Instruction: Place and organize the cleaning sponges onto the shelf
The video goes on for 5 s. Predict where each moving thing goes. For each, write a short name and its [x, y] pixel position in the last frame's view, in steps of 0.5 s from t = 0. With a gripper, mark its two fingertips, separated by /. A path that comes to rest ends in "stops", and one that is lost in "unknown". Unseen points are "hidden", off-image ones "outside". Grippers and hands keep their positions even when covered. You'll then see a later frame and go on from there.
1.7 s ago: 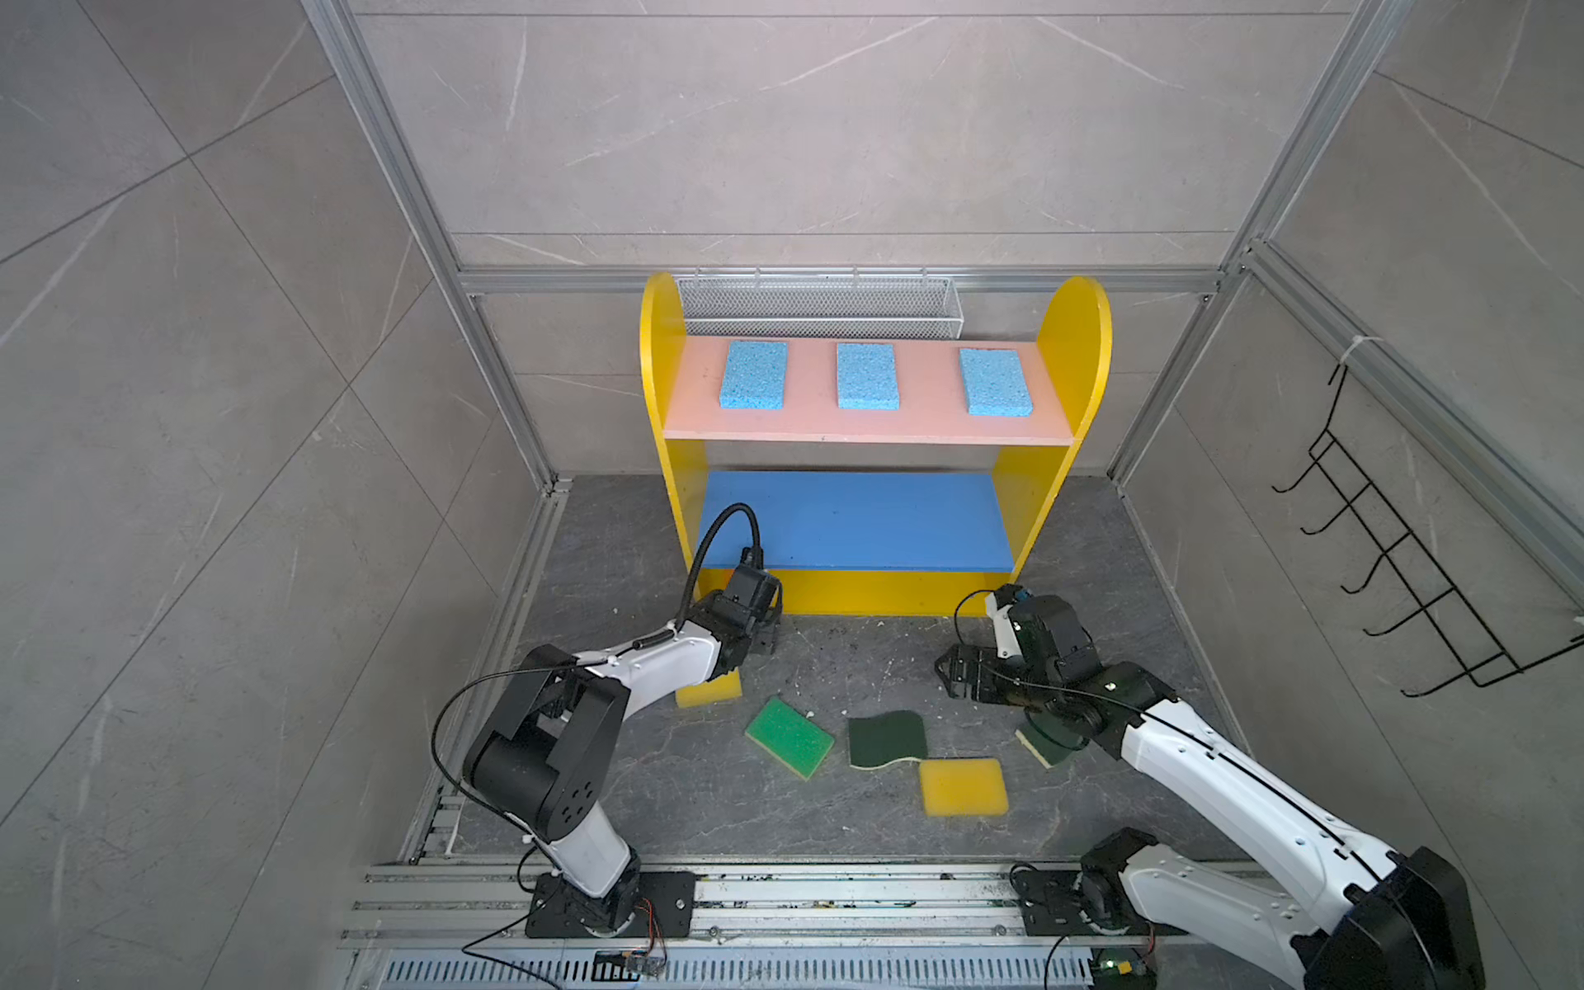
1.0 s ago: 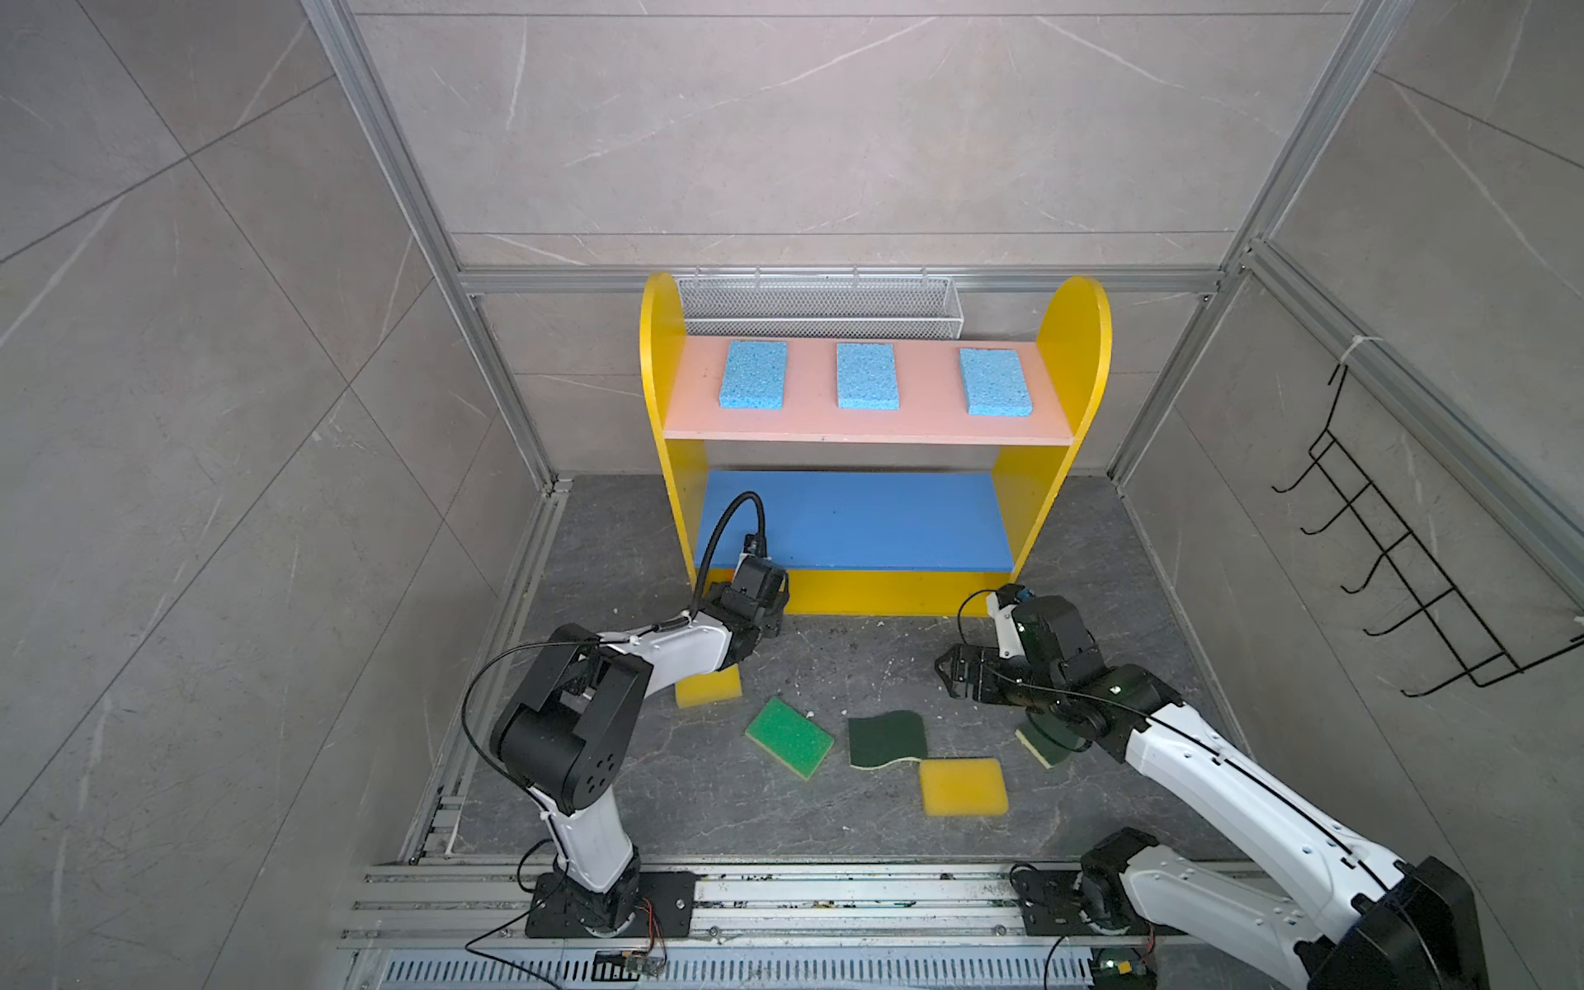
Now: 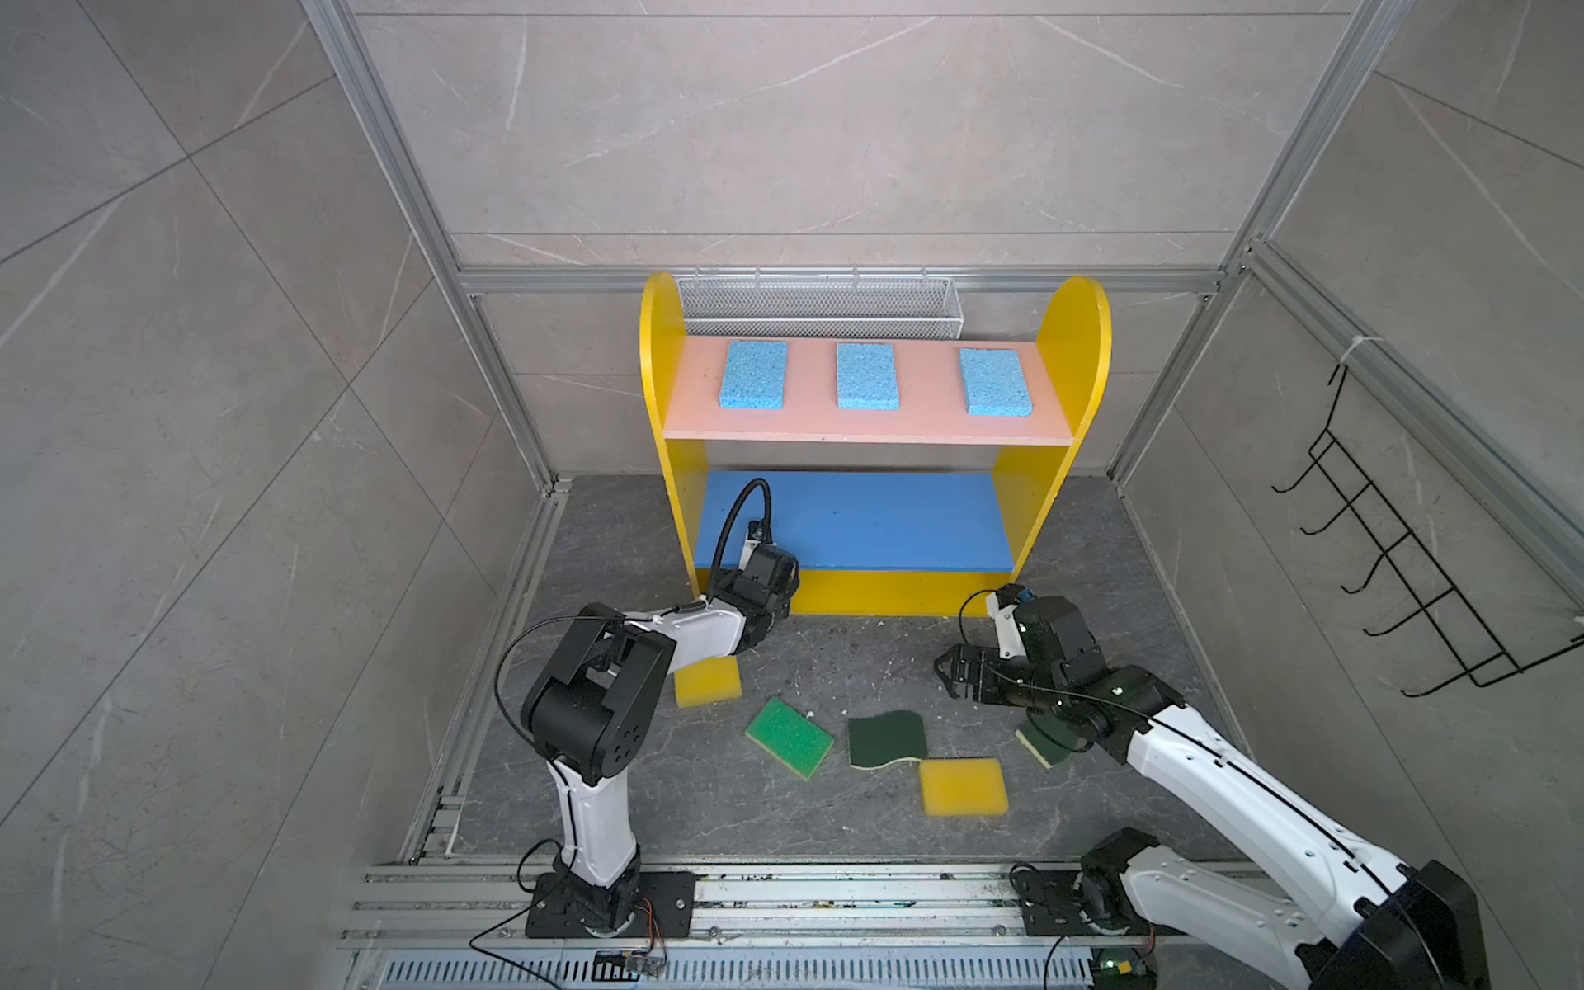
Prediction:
left gripper: [735, 579]/[785, 587] [726, 592]/[779, 597] [699, 623]/[752, 628] [673, 657]/[722, 662] [664, 671]/[710, 672] [663, 673]/[708, 670] [663, 673]/[708, 669] [663, 675]/[708, 671] [663, 679]/[708, 676] stops
right gripper: [941, 676]/[955, 651] [925, 681]/[941, 656] [859, 701]/[878, 678] [798, 696]/[817, 676] [776, 668]/[793, 651] [768, 646]/[785, 633] [766, 630]/[781, 619] [765, 622]/[780, 612] stops

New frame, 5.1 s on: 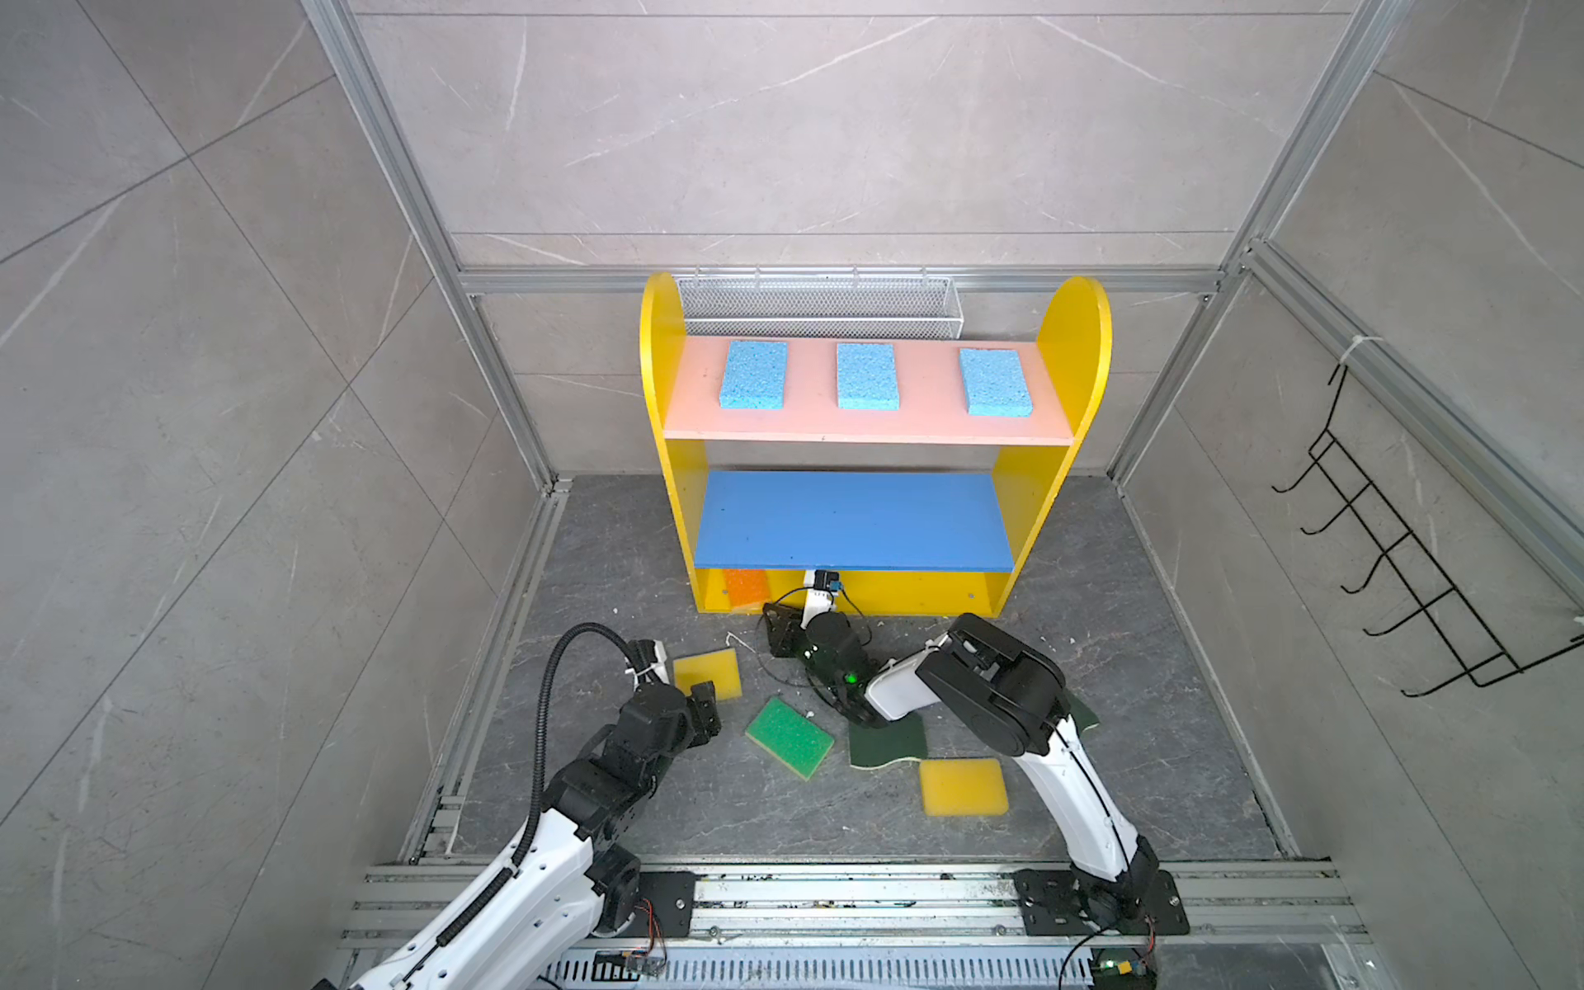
left gripper: [668, 688]/[713, 686] [668, 688]/[713, 683] [663, 689]/[704, 680] [657, 690]/[696, 677] [652, 691]/[689, 676] [650, 692]/[687, 676] stops
right gripper: [765, 611]/[780, 604] [755, 614]/[770, 606] [745, 619]/[759, 609] [736, 623]/[749, 612] [730, 627]/[743, 614] [730, 630]/[743, 616] [730, 632]/[743, 618] [730, 633]/[742, 617] [728, 630]/[741, 613] stops

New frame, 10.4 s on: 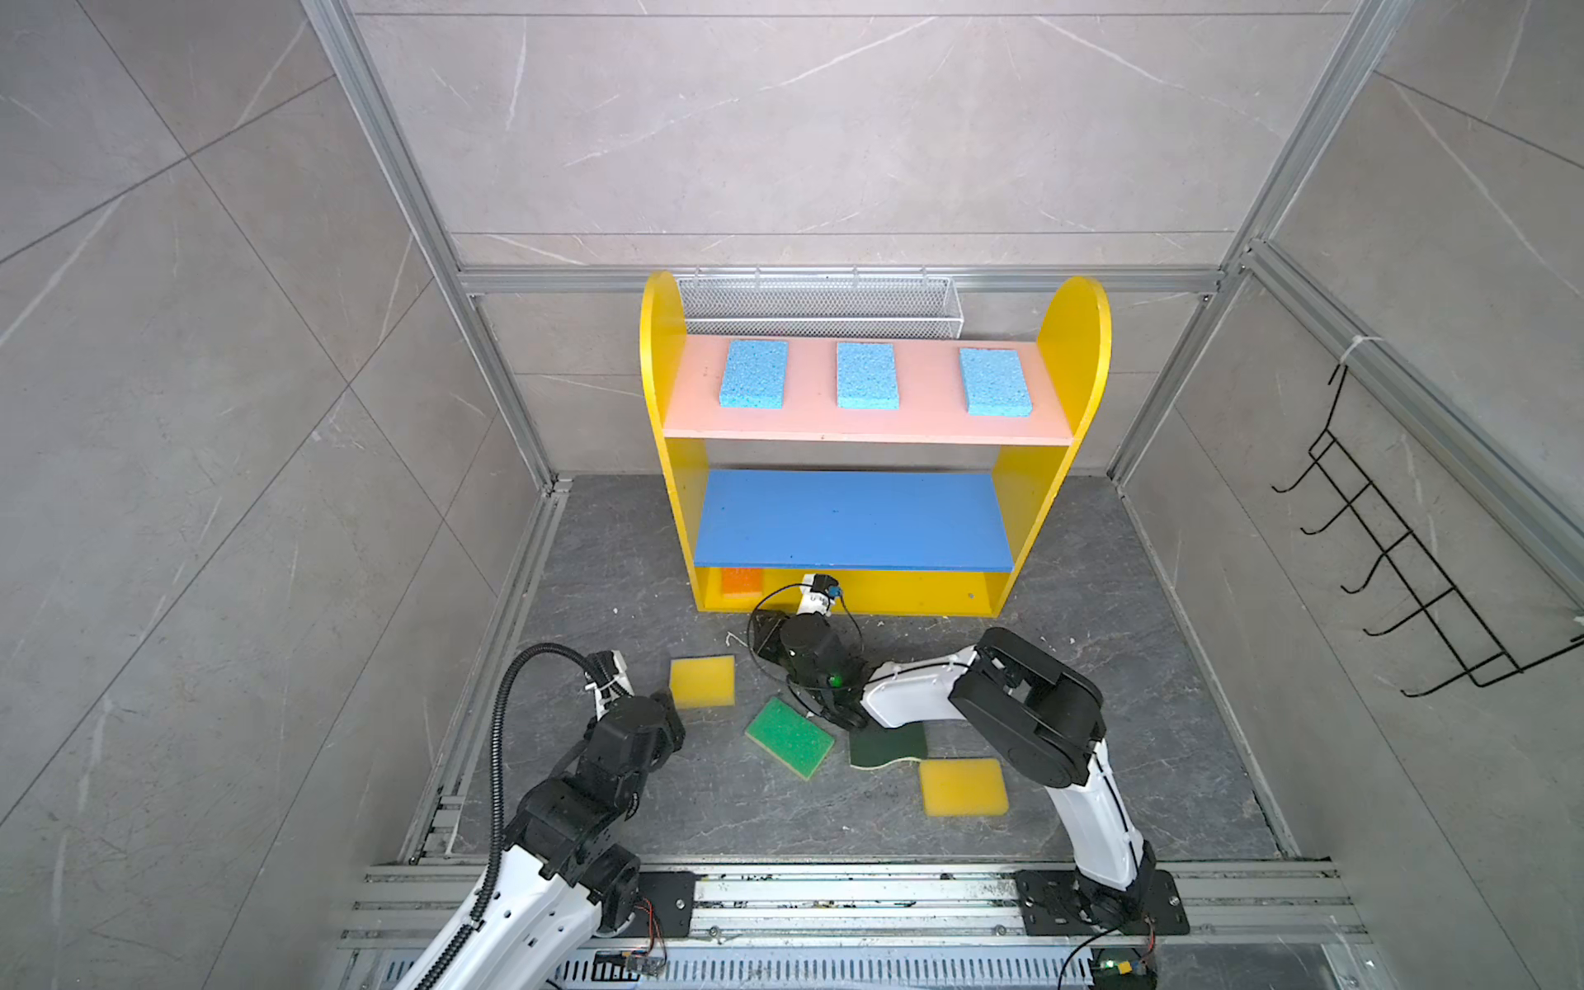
left gripper: [634, 703]/[673, 698] [639, 697]/[680, 694] [644, 692]/[686, 690] [645, 689]/[689, 689] [649, 687]/[694, 688] [655, 686]/[699, 689] [661, 686]/[705, 691] [666, 688]/[710, 693] [673, 688]/[718, 695] stops
right gripper: [750, 621]/[762, 609] [786, 632]/[801, 620] [822, 645]/[839, 633] [859, 667]/[878, 653] [894, 689]/[916, 671] [925, 716]/[947, 694] [953, 745]/[975, 720] [960, 762]/[985, 735] [990, 750]/[1032, 755] [1000, 733]/[1066, 768] [1006, 721]/[1086, 775]

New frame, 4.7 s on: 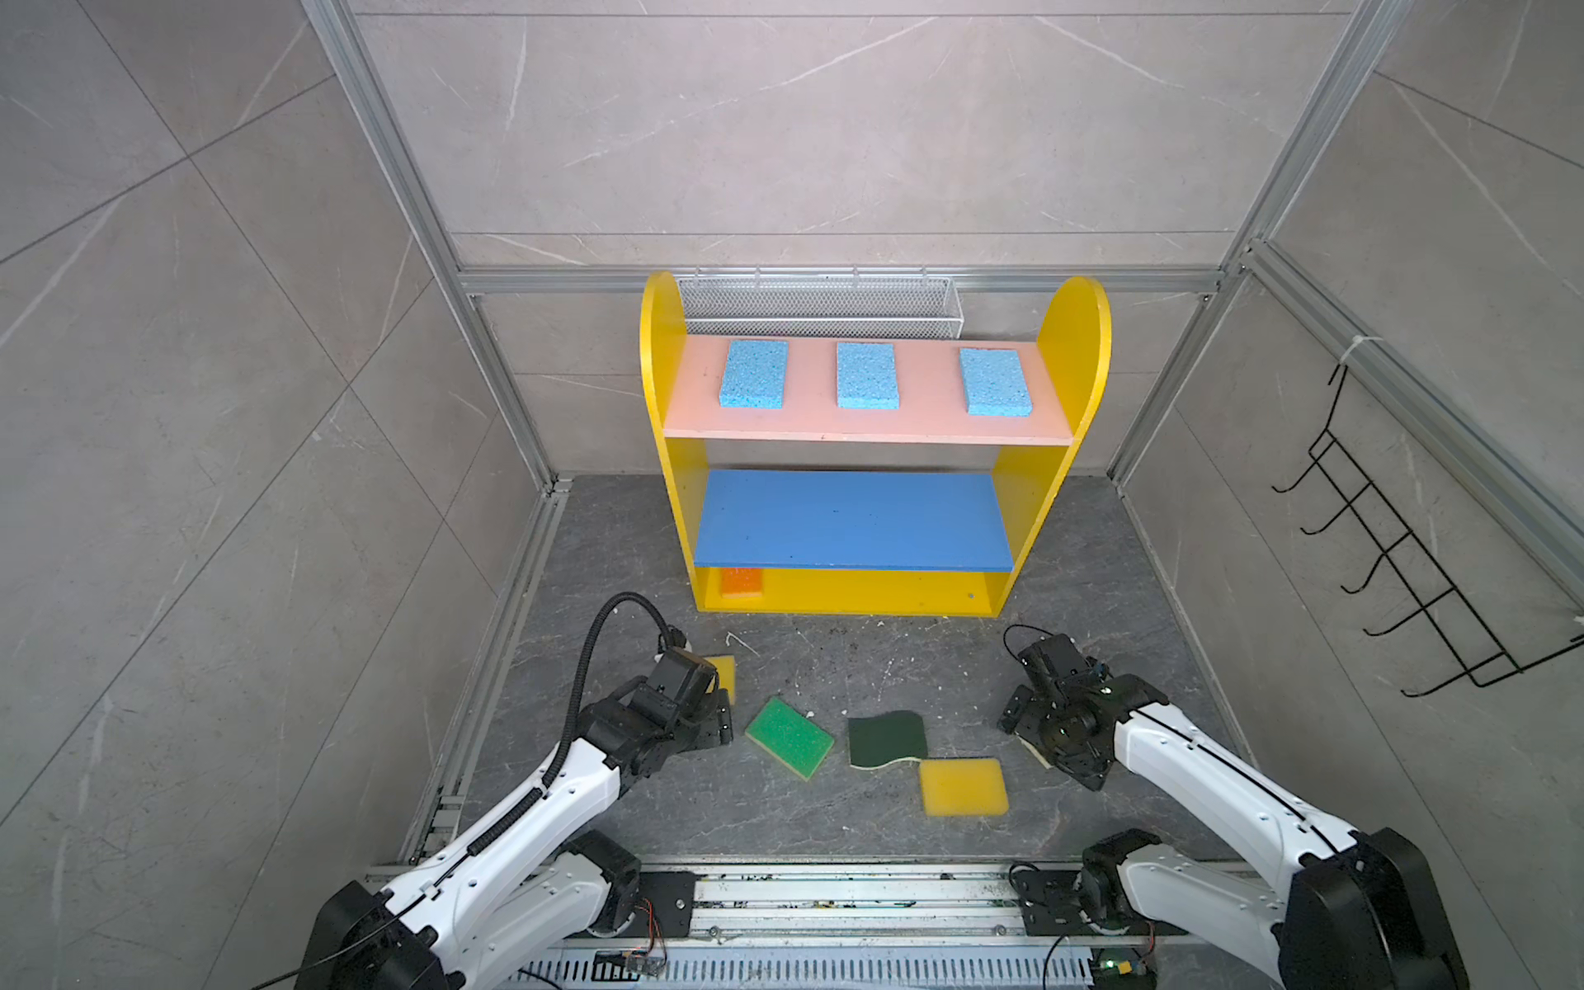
dark green wavy sponge: [1057, 728] [1057, 728] [1055, 730] [1040, 719] [1006, 698] [932, 662] [874, 634] [841, 616] [837, 609] [842, 599] [840, 592]
right gripper: [1005, 725]/[1082, 775] [1007, 718]/[1089, 775] [1016, 728]/[1083, 775] [1012, 730]/[1069, 758] [985, 719]/[1036, 728] [917, 683]/[962, 682] [861, 653]/[903, 650] [824, 631]/[866, 628] [820, 622]/[862, 619] [825, 611]/[867, 609] [820, 605]/[862, 602]

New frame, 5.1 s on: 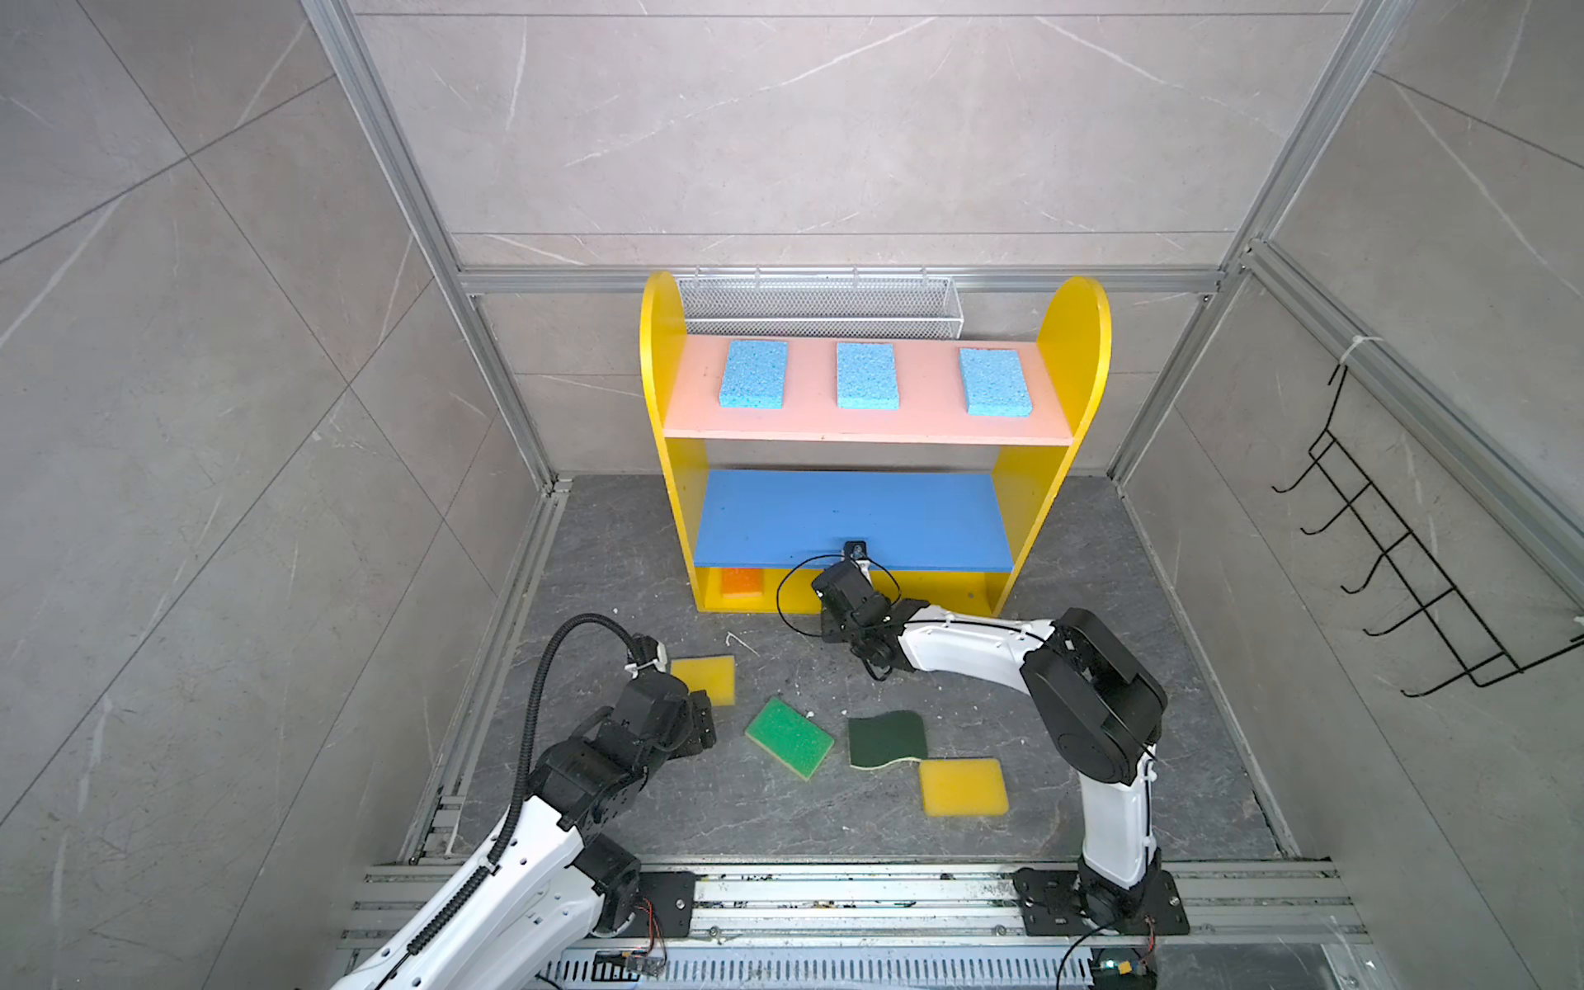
right gripper: [819, 604]/[861, 601] [817, 596]/[859, 594] [817, 596]/[859, 594] [817, 596]/[862, 594] [817, 596]/[865, 594] [817, 596]/[868, 594] [820, 600]/[872, 596] [837, 615]/[877, 608] [851, 632]/[879, 621] stops

